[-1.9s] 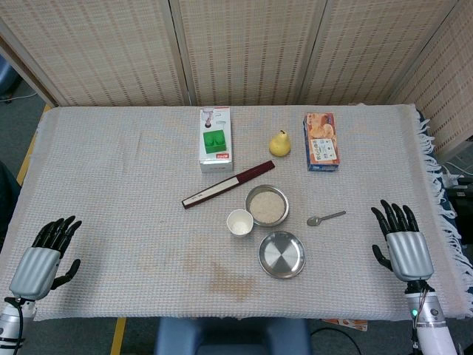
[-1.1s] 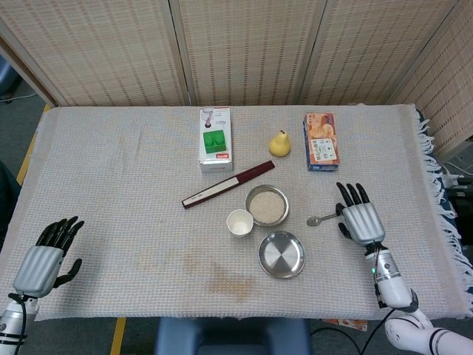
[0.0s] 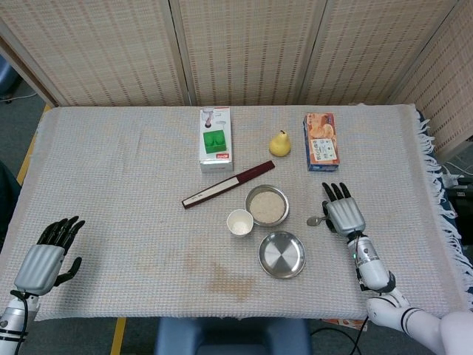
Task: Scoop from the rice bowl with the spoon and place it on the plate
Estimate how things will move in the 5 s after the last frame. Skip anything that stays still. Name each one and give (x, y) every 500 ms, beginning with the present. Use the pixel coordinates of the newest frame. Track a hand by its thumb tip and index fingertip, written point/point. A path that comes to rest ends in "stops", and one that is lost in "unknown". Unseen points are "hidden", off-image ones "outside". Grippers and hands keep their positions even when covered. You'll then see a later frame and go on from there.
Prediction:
small metal spoon: (325, 218) (325, 218) (326, 218) (326, 215) (320, 206) (302, 192) (288, 192) (279, 197) (274, 202) (277, 206) (278, 206)
right robot hand: (329, 220)/(327, 214) (329, 220)/(327, 214) (329, 219)/(328, 214) (329, 217)/(328, 212) (324, 208)/(321, 200) (299, 198)/(294, 192) (288, 197)/(283, 191) (281, 200)/(276, 195) (276, 204)/(271, 199) (277, 208)/(272, 203) (279, 208)/(273, 202)

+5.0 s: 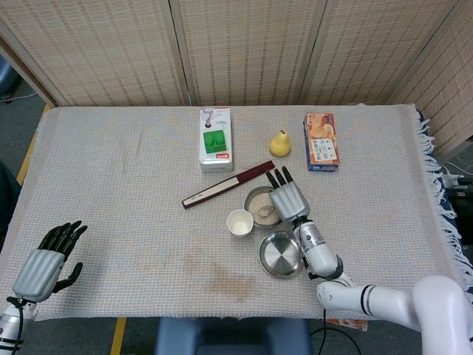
small metal spoon: (278, 206) (279, 206) (265, 204) (251, 207) (252, 204) (251, 206) (248, 209) (246, 211) (260, 218) (287, 247) (287, 254)
right robot hand: (279, 208)/(273, 202) (280, 208)/(275, 201) (268, 206)/(263, 199) (254, 208)/(247, 200) (254, 207)/(248, 201) (255, 208)/(250, 204) (252, 209)/(247, 207) (249, 212)/(244, 209) (260, 220)/(253, 214) (288, 249)/(282, 241) (285, 254)/(278, 247)

